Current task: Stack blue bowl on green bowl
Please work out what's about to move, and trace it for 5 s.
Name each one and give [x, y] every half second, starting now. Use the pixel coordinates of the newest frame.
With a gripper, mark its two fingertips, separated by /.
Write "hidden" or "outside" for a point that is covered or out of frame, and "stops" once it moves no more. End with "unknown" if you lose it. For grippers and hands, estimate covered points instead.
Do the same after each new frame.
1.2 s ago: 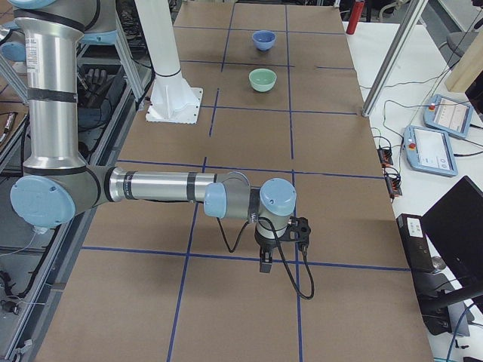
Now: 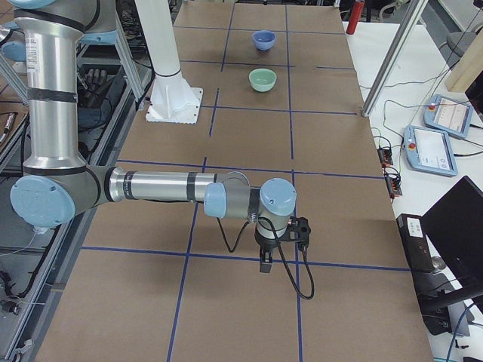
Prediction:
blue bowl: [263, 40] [263, 40] [263, 40] [263, 40] [270, 42] [273, 50] [268, 64] [265, 72] [263, 76] stops
left gripper: outside [264, 27]/[264, 24] [263, 31]/[263, 28] [263, 33]/[263, 31] [267, 33]/[267, 32] [269, 41]/[268, 40] [263, 55]/[262, 54] [260, 64]/[258, 63] [258, 67]/[256, 66] [259, 66]/[255, 64] [261, 64]/[254, 60]

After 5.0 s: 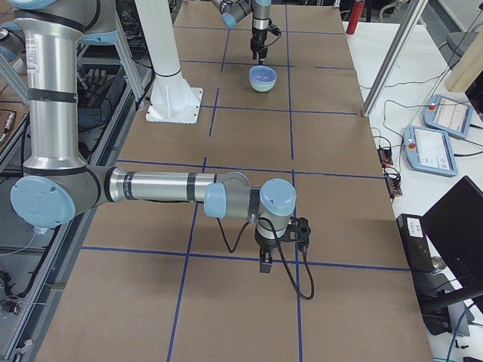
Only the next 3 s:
left gripper: [261, 63]/[254, 60] [265, 36]/[263, 33] [267, 19]/[268, 16] outside outside outside outside

